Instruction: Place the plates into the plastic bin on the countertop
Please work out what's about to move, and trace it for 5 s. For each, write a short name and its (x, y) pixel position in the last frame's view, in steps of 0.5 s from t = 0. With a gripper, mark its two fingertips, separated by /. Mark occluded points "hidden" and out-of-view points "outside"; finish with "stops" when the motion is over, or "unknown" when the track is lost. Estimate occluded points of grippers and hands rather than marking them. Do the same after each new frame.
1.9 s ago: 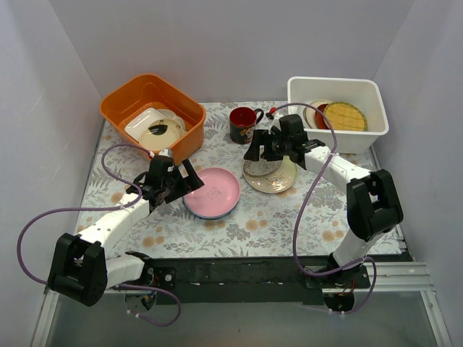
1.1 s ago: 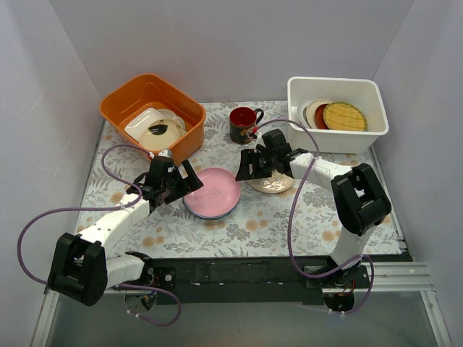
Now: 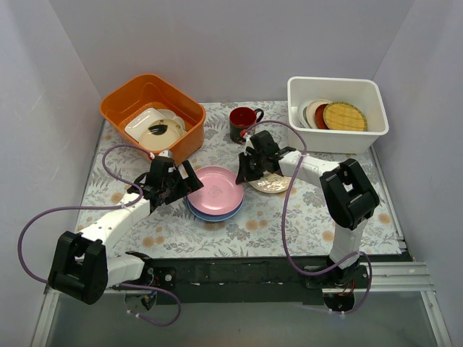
pink plate: (216, 190) (216, 189) (217, 189) (217, 188) (217, 188) (218, 188) (219, 185) (223, 183) (226, 183) stops
robot's left gripper: (181, 195)/(202, 184) (181, 194)/(202, 184) (191, 192)/(209, 183) (202, 196)/(205, 193) (200, 195)/(202, 193) (200, 195)/(202, 194) (200, 193)/(202, 191) (206, 191)/(208, 190) stops
robot's right gripper: (238, 182)/(238, 182) (239, 180)/(239, 180) (239, 180)/(239, 180) (239, 178)/(239, 178) (237, 178)/(239, 178) (228, 173)/(244, 170) (230, 171)/(246, 168) (235, 165)/(251, 162) (234, 170)/(245, 166) (237, 170)/(238, 169) (236, 171)/(237, 170)

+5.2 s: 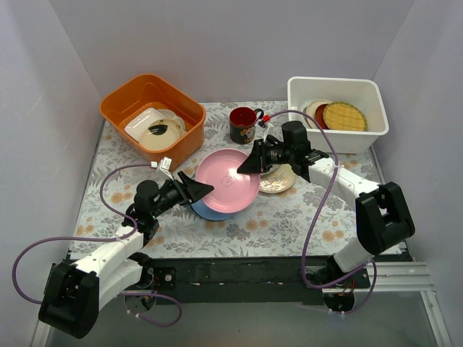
pink plate: (227, 181) (228, 180) (232, 173) (238, 159) (250, 143) (265, 130) (285, 120) (303, 108) (315, 100) (321, 100) (324, 99)
robot's right gripper: (237, 170)/(238, 170) (238, 169)/(240, 169) (242, 164)/(243, 164) (249, 148)/(251, 148) (259, 137)/(261, 137) (278, 125)/(279, 125) (301, 115)/(302, 116) (317, 109)/(318, 110) (329, 101)/(331, 102) (334, 102)/(335, 104) (337, 101)/(338, 103)

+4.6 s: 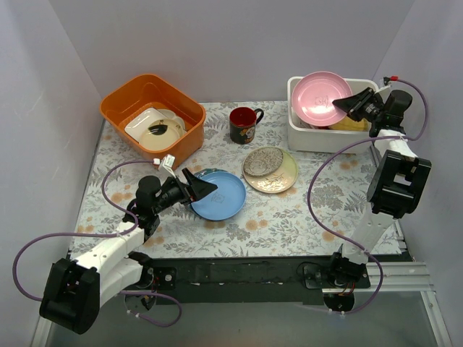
pink plate: (322, 99) (325, 98) (326, 102) (321, 107) (319, 109) stops
robot's left gripper: (205, 190)/(216, 185) (204, 189)/(216, 185) (204, 190)/(216, 185) (203, 191)/(216, 186) (204, 191)/(216, 186) (204, 191)/(216, 186) (204, 191)/(216, 186) (203, 191)/(216, 186) (193, 195)/(209, 187) (189, 199)/(206, 189) (189, 201)/(206, 190)
robot's right gripper: (335, 102)/(336, 103) (338, 102)/(339, 103) (338, 105)/(339, 107) (334, 111)/(335, 112) (332, 113)/(333, 114) (331, 111)/(337, 118) (345, 93)/(356, 103) (344, 89)/(355, 98) (314, 103)/(326, 111) (286, 118)/(299, 122) (270, 144)/(282, 146)

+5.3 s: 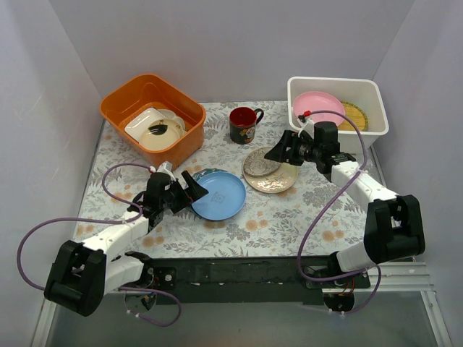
light blue plate: (218, 196) (219, 196) (222, 196) (222, 194) (222, 192) (224, 191) (225, 190) (225, 189) (224, 189) (227, 184) (234, 175)
robot's left gripper: (190, 201)/(207, 191) (194, 201)/(205, 194) (199, 201)/(200, 201) (198, 201)/(199, 200) (198, 196)/(199, 196) (201, 196)/(202, 195) (201, 193)/(202, 193) (201, 192)/(204, 191) (196, 195)/(211, 187) stops
robot's right gripper: (264, 156)/(276, 158) (254, 166)/(264, 168) (251, 166)/(261, 168) (252, 169)/(262, 171) (250, 173)/(260, 175) (239, 181)/(249, 183) (234, 186)/(241, 187) (235, 187)/(237, 187) (234, 187)/(236, 188) (236, 178)/(238, 178) (245, 169)/(248, 169)

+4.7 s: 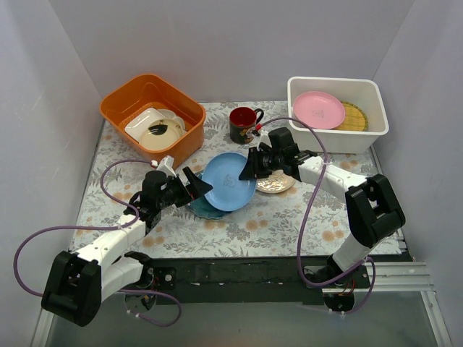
light blue plate: (229, 181) (237, 171) (249, 159) (264, 148) (280, 136) (296, 121) (315, 111) (322, 105) (328, 100) (331, 97) (333, 94)
robot's right gripper: (240, 177)/(242, 177) (248, 166)/(251, 166) (259, 154)/(262, 153) (275, 144)/(279, 144) (290, 133)/(294, 132) (306, 122)/(309, 122) (325, 113)/(328, 114) (331, 110)/(332, 111) (338, 108)/(338, 109) (339, 106)/(339, 108) (341, 102)/(342, 103)

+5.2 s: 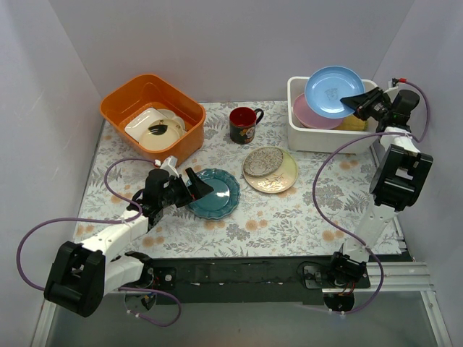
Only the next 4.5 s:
light blue plate: (334, 92) (326, 93) (322, 100) (323, 107) (322, 108) (326, 111) stops
robot's left gripper: (196, 196)/(213, 188) (196, 197)/(213, 189) (196, 196)/(213, 189) (196, 195)/(213, 188) (196, 195)/(213, 187) (196, 194)/(213, 187) (195, 195)/(212, 188) (188, 198)/(207, 188) (181, 203)/(200, 191) (181, 207)/(199, 195)
robot's right gripper: (342, 100)/(343, 101) (332, 101)/(333, 103) (329, 105)/(330, 107) (329, 107)/(336, 117) (339, 88)/(352, 100) (342, 89)/(355, 101) (327, 95)/(342, 106) (308, 102)/(324, 110) (283, 116)/(299, 121) (266, 126)/(281, 130)

